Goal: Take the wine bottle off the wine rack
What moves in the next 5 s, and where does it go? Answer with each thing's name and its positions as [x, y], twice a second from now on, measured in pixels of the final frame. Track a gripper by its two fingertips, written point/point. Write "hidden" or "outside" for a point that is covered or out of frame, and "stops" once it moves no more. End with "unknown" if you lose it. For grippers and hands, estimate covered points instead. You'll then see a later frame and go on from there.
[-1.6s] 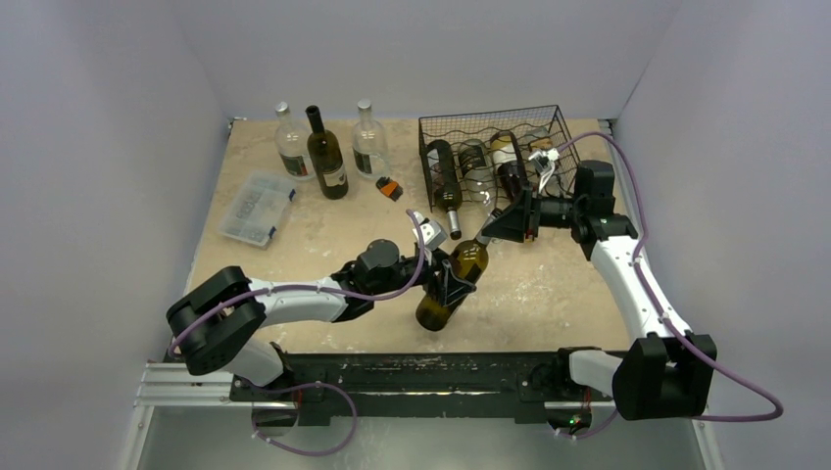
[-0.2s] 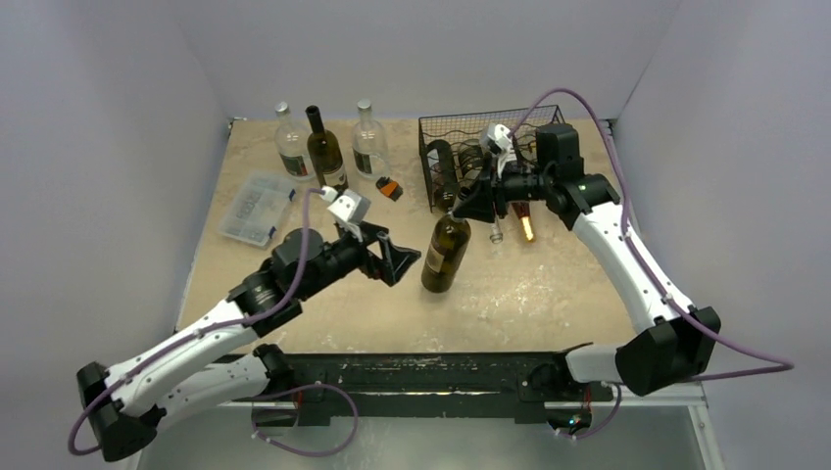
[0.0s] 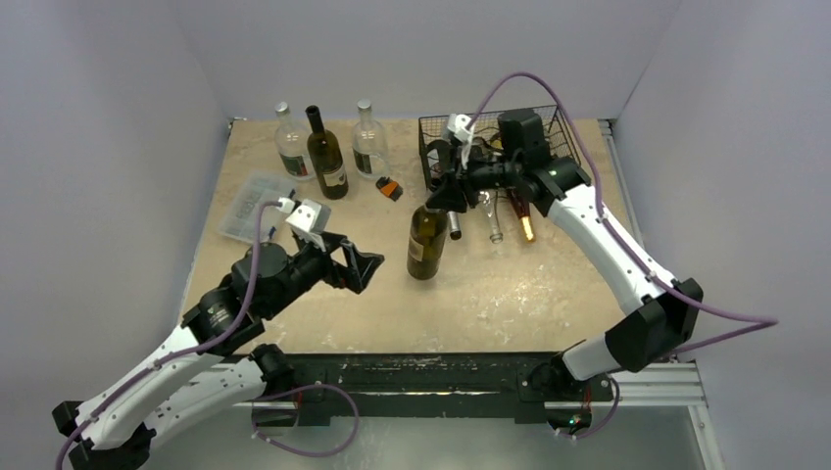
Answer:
olive green wine bottle: [427, 239] [400, 216] [373, 193] [364, 184] [363, 180] stops
robot's left gripper: [351, 238]/[384, 256] [306, 254]/[344, 265] [290, 258]/[330, 266] [288, 259]/[328, 267] [288, 258]/[327, 267] [289, 257]/[329, 266] [298, 260]/[336, 271] [330, 266]/[360, 281] [365, 267]/[392, 281] [387, 260]/[413, 274] [394, 258]/[419, 270]
robot's right gripper: [426, 204]/[428, 194] [364, 177]/[368, 166] [350, 161]/[355, 151] [344, 154]/[349, 145] [342, 149]/[348, 140] [342, 143]/[352, 129] [343, 151]/[363, 121] [432, 173]/[447, 129] [511, 236]/[536, 203] [522, 237]/[550, 215] [522, 236]/[550, 215]

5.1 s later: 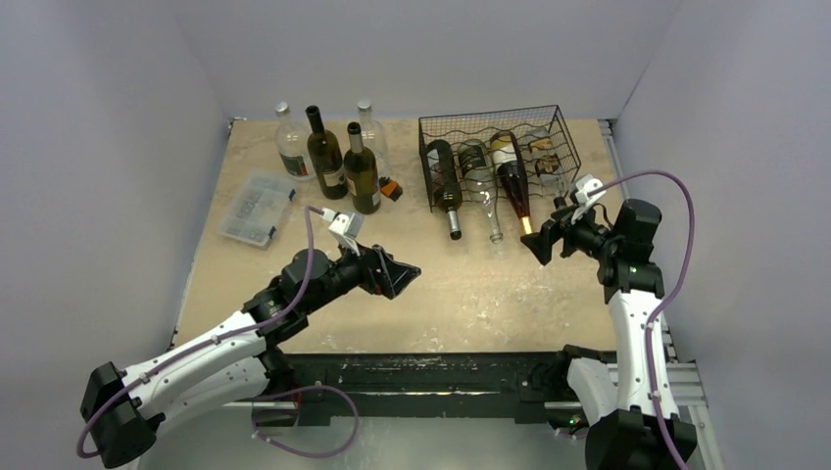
robot's left gripper: [395, 258]/[420, 270] [404, 259]/[430, 269] [412, 251]/[438, 261] [410, 249]/[439, 252] [424, 232]/[457, 228] [434, 228]/[466, 224] [440, 223]/[468, 217] [442, 220]/[466, 214] [444, 218]/[464, 212] [447, 218]/[460, 213] [451, 215]/[459, 213]

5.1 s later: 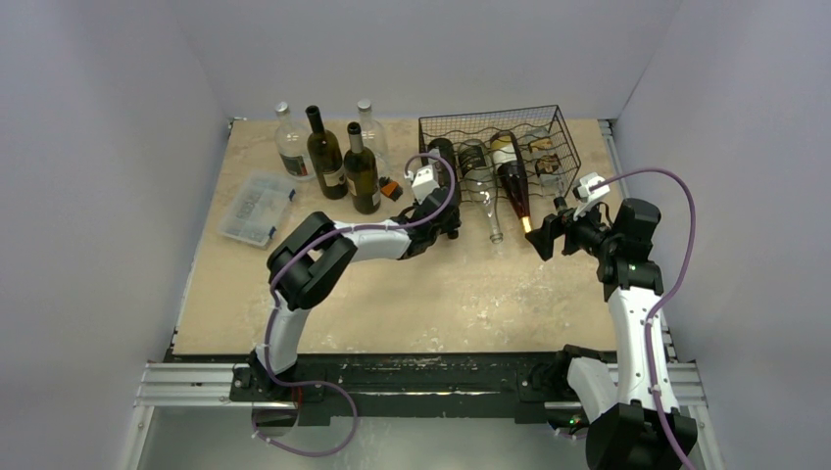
dark wine bottle with brown label: [444, 180] [445, 184] [446, 194] [445, 203] [444, 212] [441, 222] [435, 233] [433, 246] [439, 264] [452, 279] [470, 288]
robot's left gripper: [451, 215]/[459, 213] [449, 221]/[458, 219] [447, 230]/[456, 228] [444, 240]/[452, 239] [439, 245]/[448, 244] [432, 254]/[441, 253] [421, 268]/[430, 268] [417, 278]/[425, 278] [417, 294]/[425, 295] [420, 304]/[429, 305] [441, 306]/[450, 307]
robot's right gripper: [527, 233]/[557, 216] [527, 233]/[557, 216] [528, 232]/[559, 215] [529, 232]/[559, 215] [529, 232]/[560, 215] [529, 232]/[560, 214] [529, 232]/[560, 214] [528, 234]/[559, 215] [503, 271]/[516, 237] [487, 293]/[483, 251] [473, 309]/[463, 268]

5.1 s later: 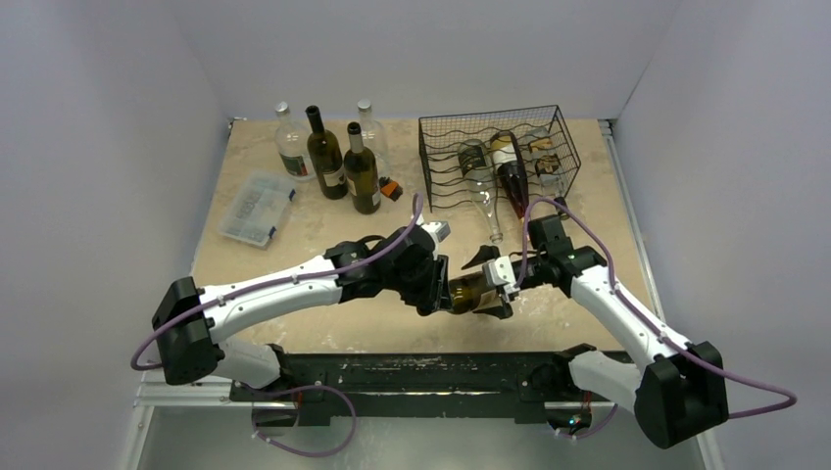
robot's left gripper: [444, 306]/[453, 308] [447, 306]/[456, 308] [449, 304]/[457, 305] [447, 303]/[457, 304] [443, 298]/[465, 300] [432, 279]/[448, 299] [425, 271]/[439, 301] [441, 266]/[455, 303] [449, 264]/[461, 296] [454, 273]/[457, 282] [450, 270]/[454, 279]

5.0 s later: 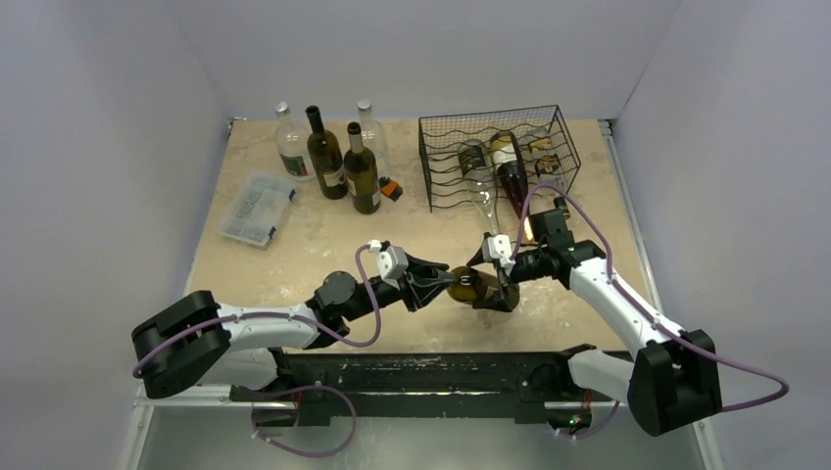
dark wine bottle with brown label: [479, 288] [449, 286] [399, 277] [357, 259] [335, 236] [320, 214] [312, 202] [306, 194] stops
robot's left gripper: [450, 270]/[454, 279] [432, 263]/[437, 271] [384, 231]/[392, 236] [346, 207]/[355, 211] [317, 183]/[326, 184] [300, 156]/[309, 156] [289, 148]/[298, 148] [282, 142]/[291, 142] [282, 140]/[292, 140] [264, 132]/[300, 132] [256, 155]/[295, 151]
robot's right gripper: [472, 306]/[466, 268] [486, 292]/[484, 251] [491, 293]/[489, 252] [491, 293]/[489, 253] [492, 294]/[489, 253] [492, 294]/[490, 254] [492, 294]/[490, 254] [493, 296]/[490, 256] [493, 296]/[490, 257] [494, 297]/[491, 258] [497, 293]/[496, 253]

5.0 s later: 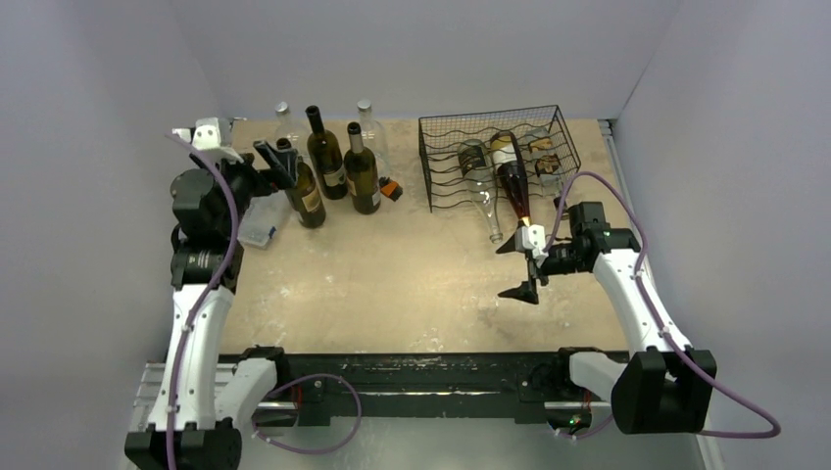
robot's left gripper: [256, 155]/[295, 150] [307, 220]/[336, 223] [313, 239]/[344, 251] stops
robot's right gripper: [497, 293]/[496, 253] [500, 270]/[509, 231] [504, 249]/[523, 216] [506, 240]/[530, 213] [505, 240]/[528, 216] [505, 240]/[529, 217] [498, 241]/[519, 217] [483, 230]/[505, 206] [482, 224]/[506, 203] [482, 222]/[508, 208] [477, 222]/[505, 217]

